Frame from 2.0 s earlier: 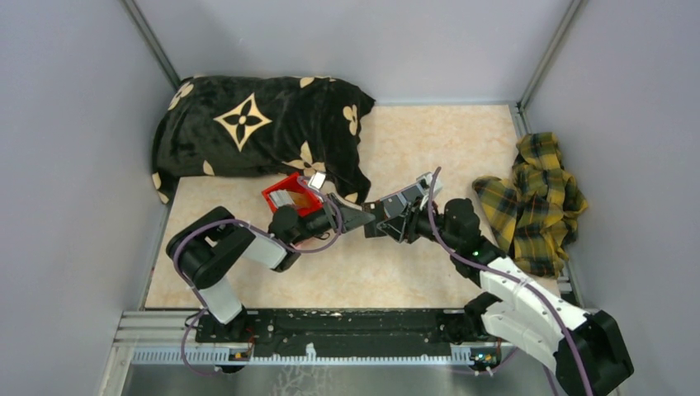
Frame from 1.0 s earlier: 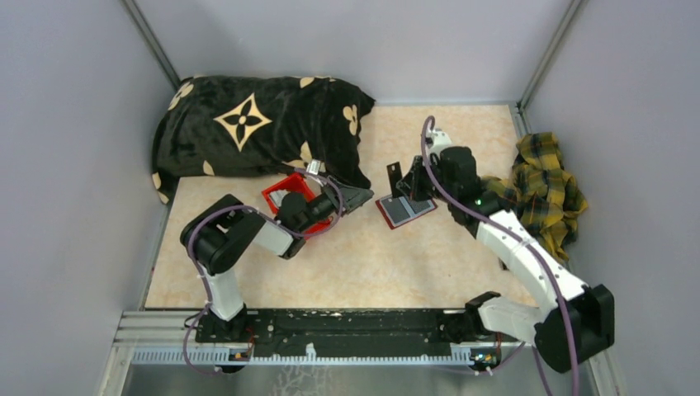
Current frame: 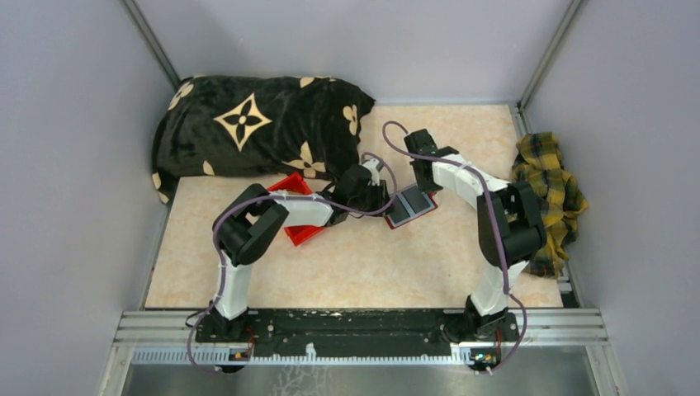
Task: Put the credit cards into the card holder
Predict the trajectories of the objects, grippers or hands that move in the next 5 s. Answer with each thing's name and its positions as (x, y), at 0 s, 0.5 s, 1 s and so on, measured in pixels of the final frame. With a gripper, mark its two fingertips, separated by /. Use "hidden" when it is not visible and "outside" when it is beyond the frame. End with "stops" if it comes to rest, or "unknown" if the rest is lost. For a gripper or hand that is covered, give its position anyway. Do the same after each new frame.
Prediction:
red card holder: (409, 207) (409, 207) (395, 213) (372, 224) (365, 226) stops
robot's left gripper: (391, 208)/(396, 209) (392, 209)/(397, 209) (378, 214)/(385, 214) (359, 220)/(367, 220) (351, 222)/(359, 222) (347, 227)/(354, 227) stops
robot's right gripper: (434, 190)/(435, 190) (432, 194)/(432, 194) (417, 199)/(417, 199) (394, 212)/(394, 212) (396, 224)/(396, 224) (400, 218)/(400, 218) (388, 220)/(388, 220) stops

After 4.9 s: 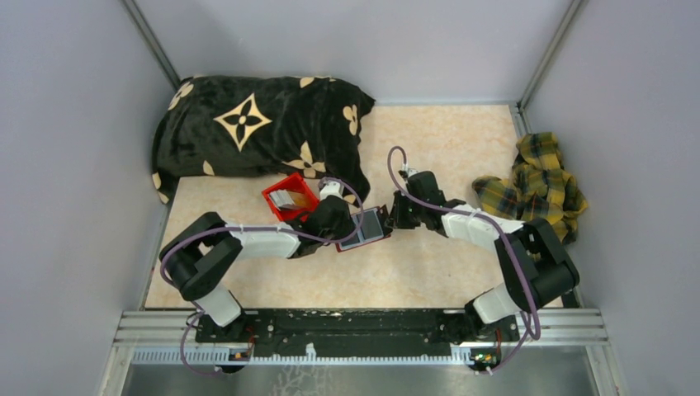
black credit card: (384, 218) (380, 218) (376, 217) (371, 217) (367, 220) (364, 223) (363, 223) (363, 223) (363, 223) (366, 223) (369, 222)
robot's left gripper: (349, 226)/(354, 226) (349, 227)/(354, 227) (348, 230)/(353, 231) (338, 237)/(347, 237) (335, 236)/(346, 237) (327, 234)/(340, 234) (313, 251)/(322, 250) (315, 247)/(324, 246) (324, 239)/(333, 239) (332, 235)/(341, 236) (332, 235)/(341, 236)
robot's right gripper: (387, 223)/(387, 223) (382, 223)/(382, 223) (377, 221)/(377, 221) (374, 220)/(374, 220) (364, 227)/(364, 227) (360, 230)/(360, 230) (351, 234)/(351, 234) (356, 235)/(356, 235) (366, 223)/(366, 223) (369, 222)/(369, 222) (371, 225)/(371, 225)

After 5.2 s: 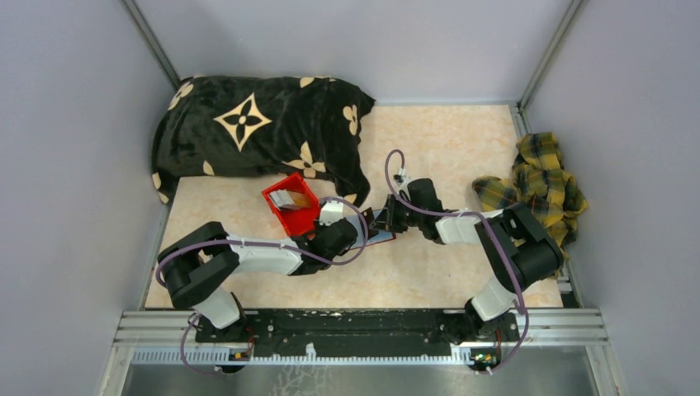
red card holder: (366, 229) (366, 229) (366, 229) (366, 229) (366, 229) (366, 229) (367, 229) (370, 229) (377, 228) (385, 226) (391, 225)
black credit card: (370, 222) (371, 223) (372, 223) (373, 224) (373, 225) (373, 226) (372, 226) (372, 227) (374, 228) (378, 228) (383, 228)
robot's right gripper: (371, 225)/(371, 225) (371, 227)/(371, 227) (370, 227)/(370, 227) (370, 227)/(370, 227) (368, 229)/(368, 229) (367, 230)/(367, 230) (365, 231)/(366, 231) (361, 228)/(369, 230) (368, 227)/(379, 228) (371, 227)/(386, 226) (377, 227)/(393, 225)

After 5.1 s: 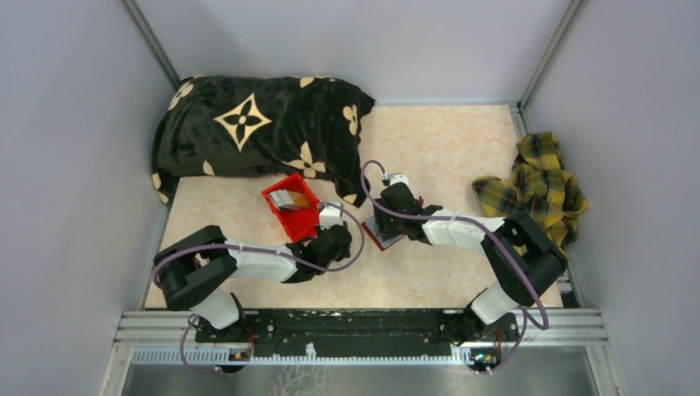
robot's left gripper: (343, 239)/(350, 240) (347, 241)/(353, 242) (350, 242)/(356, 243) (354, 242)/(360, 243) (367, 239)/(373, 240) (377, 238)/(383, 239) (378, 238)/(384, 238) (377, 238)/(383, 238) (367, 238)/(373, 238) (363, 235)/(369, 235) (364, 229)/(370, 229)
robot's right gripper: (378, 227)/(395, 224) (383, 229)/(406, 226) (389, 221)/(410, 220) (387, 219)/(407, 218) (386, 218)/(404, 217) (383, 217)/(399, 216) (379, 218)/(393, 217) (376, 217)/(390, 215) (377, 221)/(390, 220) (374, 225)/(388, 224) (384, 228)/(398, 228)

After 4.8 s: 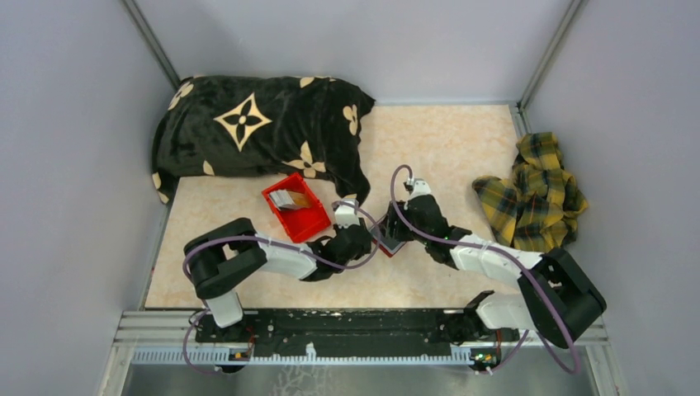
robot's left gripper: (363, 234)/(369, 234) (368, 220)/(374, 220) (348, 224)/(360, 224) (314, 224)/(329, 221) (288, 223)/(304, 217) (277, 226)/(294, 219) stops
robot's right gripper: (380, 226)/(394, 225) (388, 228)/(403, 228) (392, 226)/(408, 225) (344, 192)/(360, 185) (297, 197)/(313, 186) (286, 195)/(301, 185) (282, 196)/(297, 186) (278, 204)/(292, 193) (279, 197)/(292, 189) (279, 202)/(292, 195) (281, 202)/(290, 198)

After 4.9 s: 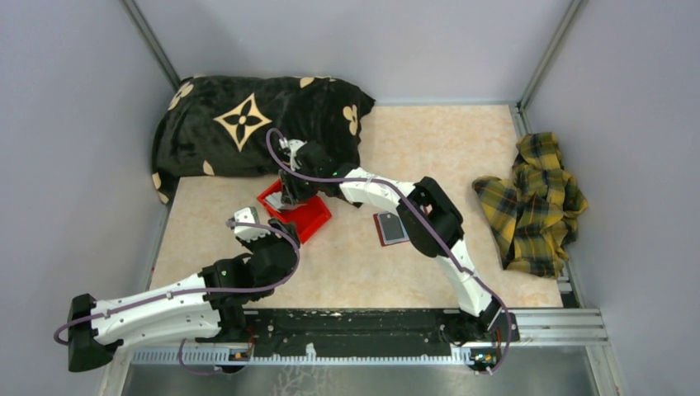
gold credit card: hidden hidden (290, 205) (294, 204) (304, 206) (317, 210) (331, 214) (345, 219) (348, 221) (352, 224) (349, 228)
robot's left gripper: (273, 230)/(292, 222) (274, 230)/(292, 223) (275, 230)/(293, 223) (276, 231)/(294, 224) (278, 230)/(297, 223) (291, 219)/(308, 209) (312, 209)/(325, 195) (334, 215)/(345, 198) (343, 216)/(350, 204) (350, 217)/(350, 216) (347, 223)/(347, 223)
robot's right gripper: (281, 202)/(290, 197) (281, 204)/(287, 201) (281, 205)/(285, 203) (287, 202)/(288, 201) (302, 198)/(302, 198) (316, 193)/(316, 193) (343, 209)/(343, 209) (353, 223)/(353, 223) (351, 226)/(351, 226) (349, 234)/(349, 234) (355, 243)/(368, 232)

